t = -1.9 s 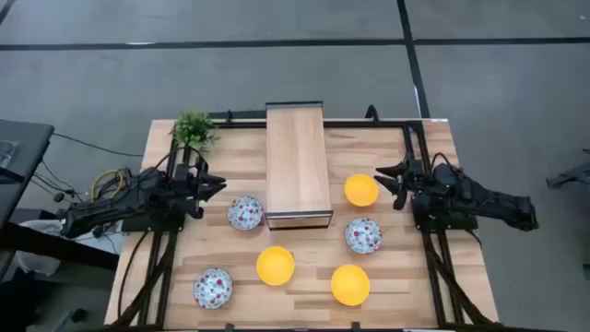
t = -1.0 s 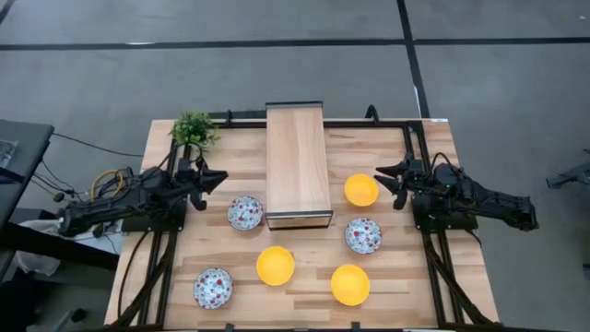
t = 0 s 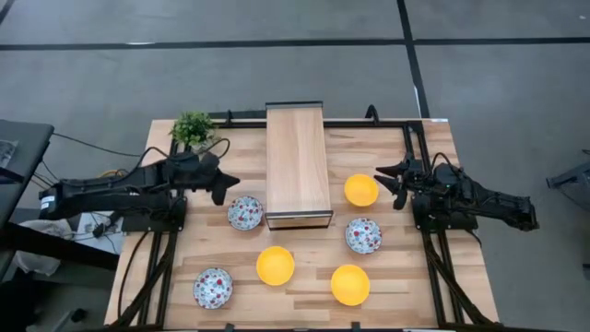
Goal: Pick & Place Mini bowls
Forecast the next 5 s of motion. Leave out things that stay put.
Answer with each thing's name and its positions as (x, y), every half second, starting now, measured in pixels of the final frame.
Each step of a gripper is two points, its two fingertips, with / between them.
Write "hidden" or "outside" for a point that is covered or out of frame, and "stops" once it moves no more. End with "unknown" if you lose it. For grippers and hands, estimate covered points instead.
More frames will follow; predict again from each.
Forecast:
robot's left gripper: (240, 181)/(240, 181) (225, 202)/(226, 202) (225, 202)/(225, 202) (227, 204)/(227, 204) (227, 202)/(230, 204) (230, 205)/(235, 208) (230, 202)/(235, 206) (231, 206)/(237, 209) (232, 208)/(235, 210) (234, 209)/(234, 209) (224, 218)/(224, 218)

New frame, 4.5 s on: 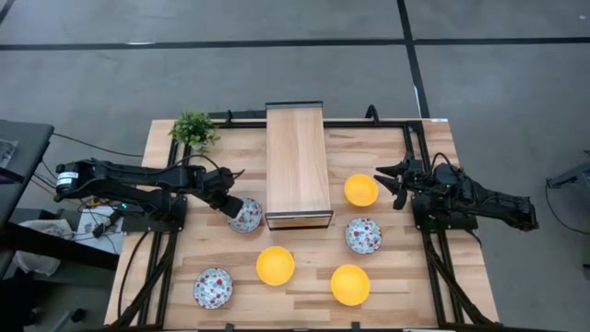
floral patterned bowl: (245, 216) (243, 212) (241, 207) (244, 198) (268, 167) (292, 137) (301, 114) (300, 114) (298, 120) (297, 125) (295, 129)
robot's left gripper: (234, 209)/(234, 209) (224, 218)/(224, 218) (229, 203)/(229, 203) (238, 187)/(238, 187) (267, 147)/(267, 147) (288, 119)/(288, 120) (293, 102)/(293, 103) (285, 109)/(285, 109) (285, 120)/(285, 120) (283, 124)/(284, 124) (282, 125)/(283, 125)

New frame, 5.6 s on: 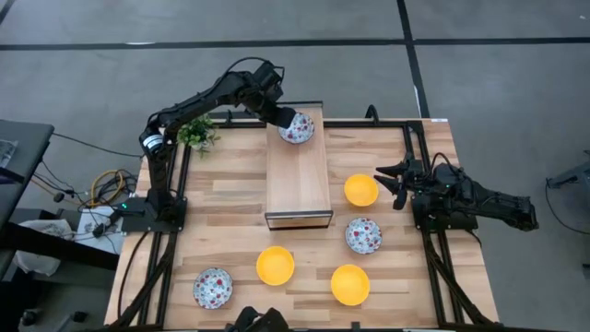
robot's left gripper: (281, 124)/(284, 125) (271, 113)/(275, 115) (243, 160)/(246, 162) (225, 197)/(228, 199) (220, 217)/(223, 219) (224, 219)/(227, 223) (234, 217)/(235, 220) (230, 195)/(231, 199) (232, 187)/(232, 192) (235, 193)/(235, 197) (235, 196)/(235, 199)
robot's right gripper: (374, 175)/(376, 169) (374, 175)/(376, 169) (374, 175)/(376, 169) (374, 175)/(376, 169) (376, 171)/(377, 166) (385, 166)/(383, 162) (386, 173)/(383, 169) (372, 183)/(373, 178) (376, 214)/(381, 210) (380, 230)/(386, 226) (378, 232)/(389, 227)

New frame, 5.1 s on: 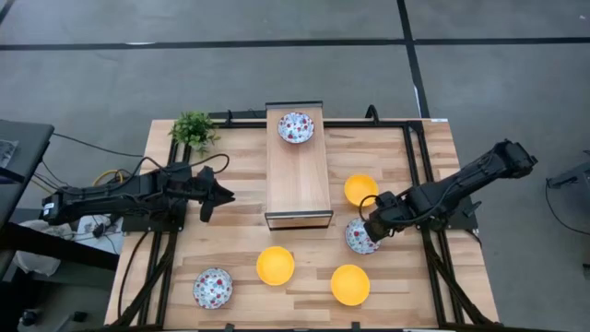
floral patterned bowl: (363, 236) (363, 236) (363, 236) (362, 238) (360, 240) (359, 243) (357, 242) (353, 231) (341, 209) (332, 185) (315, 164)
robot's left gripper: (235, 196)/(235, 199) (235, 197)/(235, 200) (235, 196)/(235, 200) (235, 196)/(235, 200) (235, 196)/(235, 200) (237, 194)/(237, 198) (238, 192)/(237, 196) (235, 183)/(234, 188) (240, 169)/(239, 177) (252, 157)/(251, 171) (260, 155)/(263, 169)
robot's right gripper: (378, 232)/(388, 228) (377, 237)/(386, 233) (375, 240)/(383, 238) (377, 238)/(380, 237) (376, 237)/(377, 237) (373, 239)/(373, 239) (371, 237)/(371, 237) (366, 226)/(366, 226) (354, 203)/(354, 203) (349, 176)/(349, 176) (327, 151)/(327, 151)

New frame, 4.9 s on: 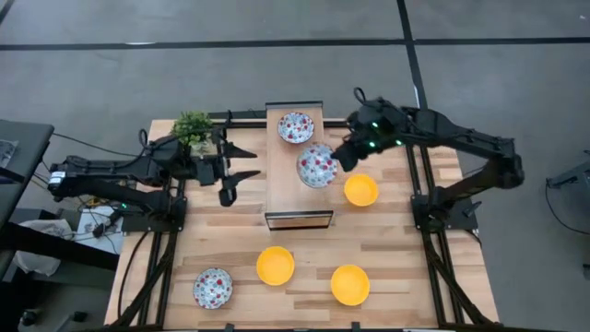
floral patterned bowl: (317, 165) (304, 154) (301, 138) (298, 124) (294, 122) (294, 122) (296, 123) stops
robot's left gripper: (259, 156)/(261, 170) (268, 149)/(270, 159) (272, 150)/(274, 159) (236, 122)/(244, 133) (219, 133)/(227, 142) (227, 145)/(233, 154) (232, 154)/(238, 163) (234, 157)/(239, 166) stops
robot's right gripper: (330, 154)/(330, 154) (319, 144)/(319, 144) (319, 139)/(319, 139) (313, 114)/(313, 114) (307, 113)/(307, 113) (308, 112)/(308, 112) (309, 115)/(309, 115) stops

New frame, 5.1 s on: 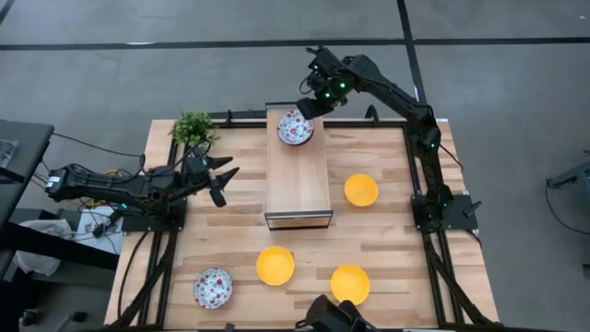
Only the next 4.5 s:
robot's left gripper: (235, 158)/(240, 168) (235, 158)/(240, 168) (236, 161)/(240, 170) (236, 160)/(240, 170) (241, 173)/(243, 182) (240, 189)/(238, 199) (229, 225)/(227, 235) (204, 259)/(208, 266) (194, 266)/(198, 273) (196, 265)/(200, 273)
robot's right gripper: (307, 117)/(310, 116) (308, 116)/(310, 115) (335, 116)/(337, 113) (368, 102)/(370, 98) (345, 137)/(347, 134) (346, 169)/(347, 166) (351, 168)/(352, 166) (353, 175)/(354, 172) (367, 181)/(367, 178) (363, 183)/(363, 180)

